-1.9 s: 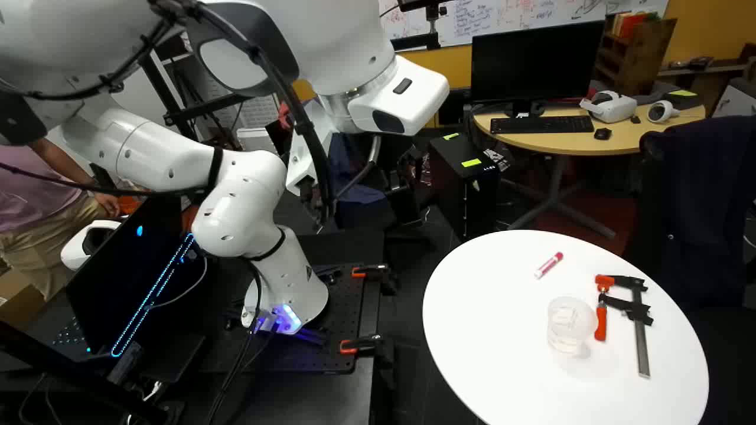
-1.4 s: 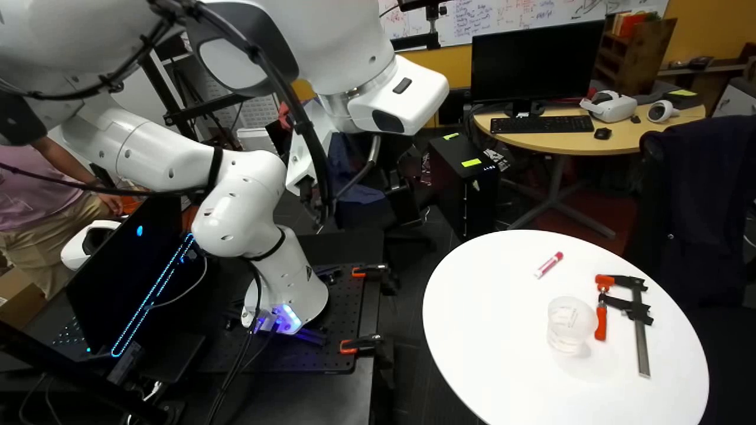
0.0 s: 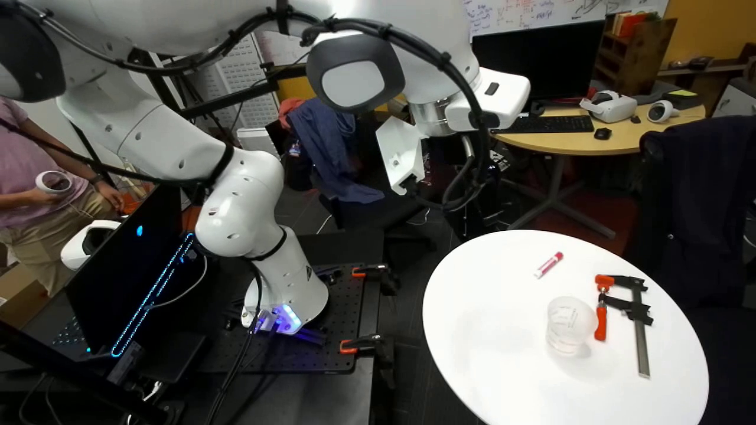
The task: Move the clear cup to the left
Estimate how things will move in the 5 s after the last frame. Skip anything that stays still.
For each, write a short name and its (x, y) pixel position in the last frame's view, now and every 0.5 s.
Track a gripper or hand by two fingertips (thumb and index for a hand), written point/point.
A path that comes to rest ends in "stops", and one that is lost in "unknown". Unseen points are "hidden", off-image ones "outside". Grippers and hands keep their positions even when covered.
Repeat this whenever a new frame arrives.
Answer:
human hand on the left: (54, 187)/(65, 198) (74, 194)/(85, 206) (84, 202)/(95, 212) (93, 209)/(102, 220) (93, 207)/(102, 217) (38, 171)/(49, 183) (9, 154)/(22, 166) (21, 164)/(34, 176) (31, 172)/(44, 184) stops
human hand on the right: (105, 197)/(119, 209) (112, 192)/(125, 203) (116, 189)/(128, 200) (115, 186)/(128, 198) (115, 185)/(128, 196) (118, 187)/(131, 200) (121, 189)/(134, 202) stops
gripper: (493, 219)/(471, 186) (524, 230)/(498, 199) (546, 246)/(518, 215) (561, 266)/(533, 235) (571, 283)/(543, 251) (576, 287)/(548, 256) (578, 290)/(550, 258) (571, 297)/(545, 264) (579, 304)/(552, 272) (584, 314)/(558, 281) (569, 317)/(548, 286)

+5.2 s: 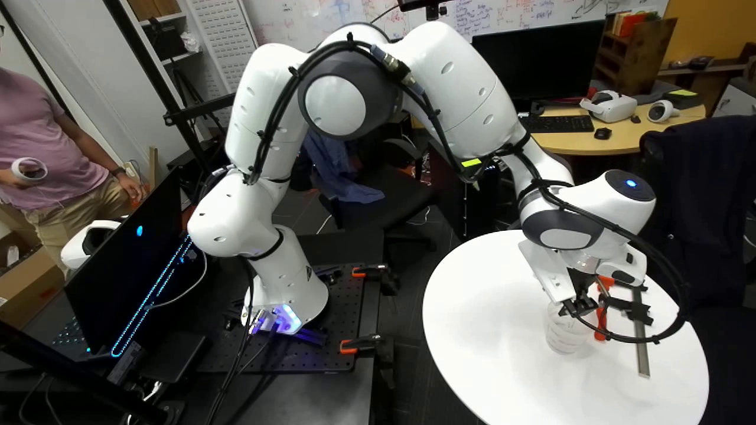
clear plastic cup: (571, 325) (571, 324) (571, 323) (567, 321) (560, 310) (551, 292) (541, 286) (530, 285) (519, 284) (514, 275) (509, 265)
human hand on the left: (27, 172)/(39, 183) (19, 166)/(32, 177) (11, 160)/(24, 170) (7, 152)/(20, 163) (12, 138)/(26, 150) (17, 126)/(31, 138) (10, 126)/(22, 138) (4, 127)/(14, 141) outside outside (4, 108)/(14, 120)
human hand on the right: (125, 191)/(138, 204) (126, 191)/(138, 204) (126, 191)/(138, 204) (126, 191)/(138, 204) (126, 191)/(138, 204) (125, 192)/(137, 205) (108, 196)/(120, 209) (92, 198)/(103, 211) stops
gripper: (564, 314)/(548, 291) (558, 307)/(555, 303) (565, 307)/(564, 305) (559, 308)/(558, 306) (551, 296)/(549, 294) (539, 276)/(537, 274) (532, 263)/(530, 261) (515, 273)/(513, 272) (504, 274)/(502, 273) (499, 266)/(497, 265) (495, 254)/(493, 254)

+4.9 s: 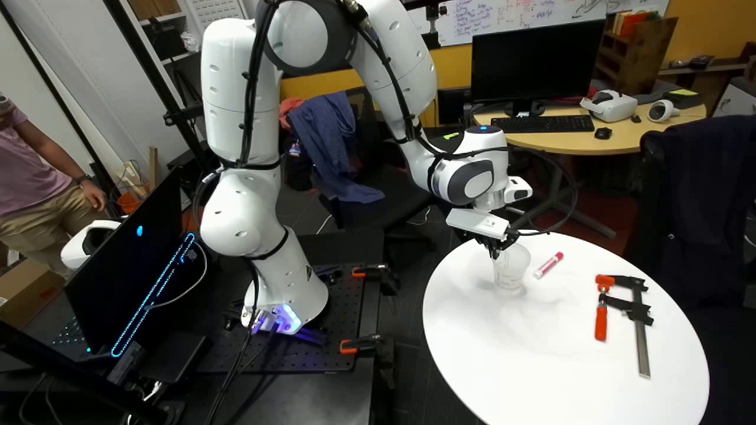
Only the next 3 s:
human hand on the right: (87, 198)/(98, 211) (87, 198)/(98, 211) (87, 198)/(98, 211) (88, 198)/(100, 211) (98, 195)/(110, 207) (108, 192)/(120, 203) (113, 190)/(126, 201)
gripper: (496, 257)/(494, 256) (492, 250)/(490, 249) (489, 247)/(487, 246) (495, 249)/(478, 244) (505, 249)/(474, 240) (514, 247)/(484, 234) (542, 245)/(514, 225)

